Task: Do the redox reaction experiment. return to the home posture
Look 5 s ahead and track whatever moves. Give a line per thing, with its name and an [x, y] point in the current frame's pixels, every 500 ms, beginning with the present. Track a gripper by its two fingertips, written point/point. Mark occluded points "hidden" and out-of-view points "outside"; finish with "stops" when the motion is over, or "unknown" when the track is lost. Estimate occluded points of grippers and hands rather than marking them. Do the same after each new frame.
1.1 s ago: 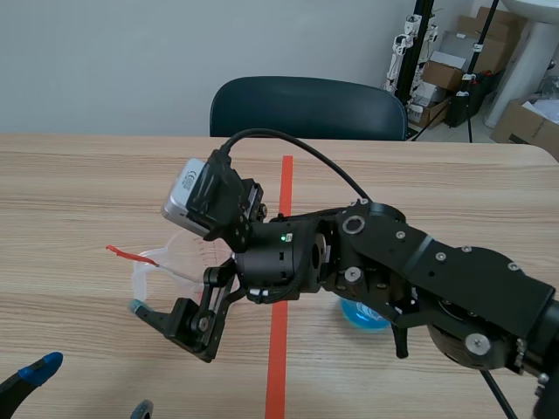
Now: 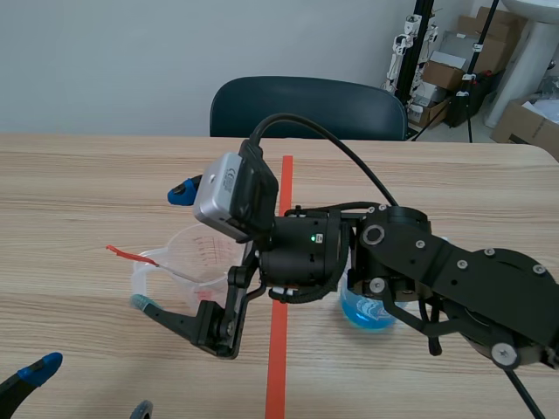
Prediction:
left gripper: [58, 358]/[146, 405] outside outside outside [0, 0]/[0, 94] [0, 6]/[6, 107] [0, 13]/[14, 122] [0, 34]/[32, 148] [0, 76]/[63, 189] [16, 103]/[103, 214] [37, 107]/[133, 215]
right gripper: [172, 197]/[134, 300] [245, 146]/[212, 253] [317, 96]/[290, 205] [450, 39]/[418, 133] [532, 26]/[476, 99] [550, 33]/[477, 106] [551, 46]/[464, 123] [542, 58]/[448, 146] [517, 71]/[426, 176] [501, 80]/[413, 194] [500, 82]/[414, 195]

